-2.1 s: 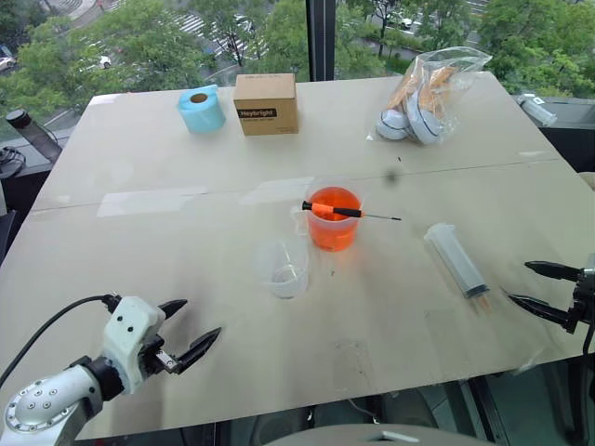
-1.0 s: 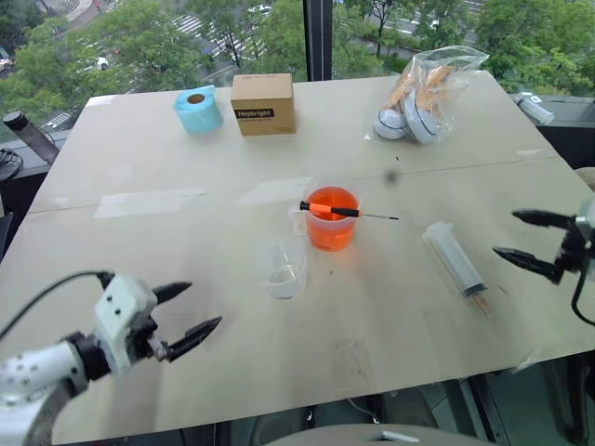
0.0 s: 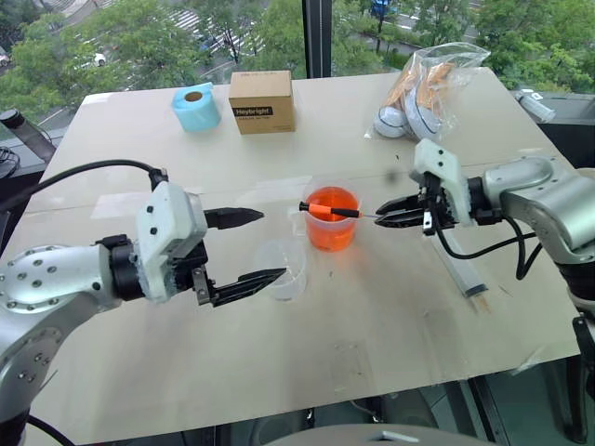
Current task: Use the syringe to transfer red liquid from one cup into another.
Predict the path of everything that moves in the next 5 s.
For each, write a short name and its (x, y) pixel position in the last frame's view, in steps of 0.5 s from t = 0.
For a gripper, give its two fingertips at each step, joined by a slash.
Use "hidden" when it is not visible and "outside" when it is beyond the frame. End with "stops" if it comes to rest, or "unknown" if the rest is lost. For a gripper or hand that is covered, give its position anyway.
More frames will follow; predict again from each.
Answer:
orange and black screwdriver: (346, 212) (366, 197) (436, 186) (490, 200) hidden hidden hidden (501, 203) hidden hidden (492, 200)
large clear plastic syringe: (457, 262) (457, 262) (457, 262) (458, 262) (459, 261) (460, 259) (435, 205) (368, 105) (331, 89) (321, 134) (315, 162)
left gripper: (264, 215)/(287, 269) (268, 205)/(292, 258) (299, 183)/(324, 238) (339, 169)/(362, 227) (336, 178)/(357, 236) (332, 189)/(352, 249) (308, 169)/(331, 225) (260, 82)/(291, 130) (254, 43)/(282, 87) (292, 82)/(311, 118) (315, 109)/(329, 137)
right gripper: (376, 212)/(374, 222) (396, 208)/(394, 215) (463, 202)/(460, 207) (498, 218)/(494, 222) (460, 227)/(454, 233) (434, 233)/(426, 242) (418, 177)/(406, 186) (364, 65)/(341, 76) (341, 40)/(305, 59) (328, 94)/(297, 119) (321, 126)/(293, 155)

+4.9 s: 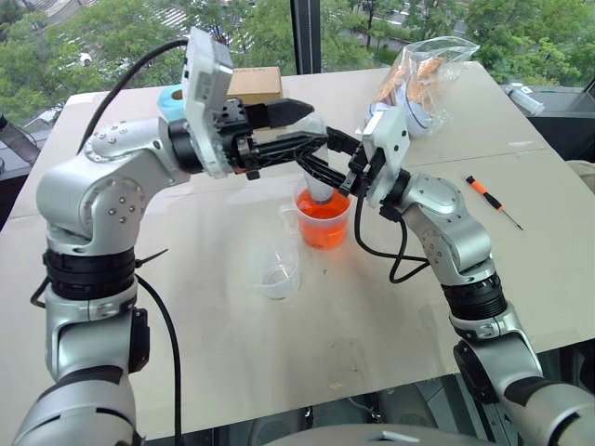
large clear plastic syringe: (315, 162) (316, 162) (316, 162) (315, 162) (310, 166) (305, 169) (309, 156) (324, 124) (282, 151) (262, 203) (258, 214)
left gripper: (315, 109)/(329, 138) (316, 109)/(329, 135) (317, 109)/(329, 132) (317, 105)/(329, 127) (311, 83)/(330, 111) (304, 60)/(330, 96) (282, 0)/(313, 34) (270, 0)/(300, 25) (219, 0)/(249, 0) (250, 54)/(273, 97) (257, 110)/(264, 132)
right gripper: (321, 126)/(293, 155) (321, 126)/(292, 154) (321, 126)/(291, 153) (321, 128)/(290, 154) (316, 138)/(287, 162) (311, 147)/(283, 170) (316, 127)/(286, 151) (340, 97)/(304, 109) (297, 120)/(257, 143) (270, 167)/(235, 201) (260, 179)/(231, 215)

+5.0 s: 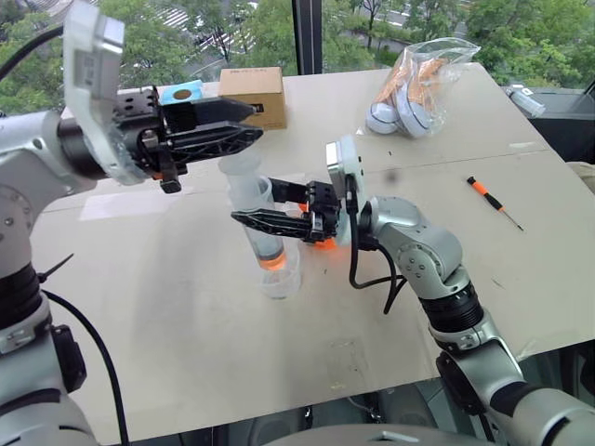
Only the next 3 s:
large clear plastic syringe: (258, 214) (259, 223) (263, 212) (254, 209) (345, 168) (421, 203) (441, 246)
left gripper: (257, 110)/(264, 132) (261, 140)/(269, 161) (260, 149)/(268, 171) (253, 116)/(261, 138) (197, 119)/(209, 132) (184, 194)/(198, 203) (201, 271)/(216, 280)
right gripper: (260, 179)/(231, 215) (259, 183)/(230, 217) (263, 169)/(232, 199) (259, 165)/(225, 198) (354, 124)/(324, 145) (423, 160)/(398, 180) (437, 196)/(415, 217)

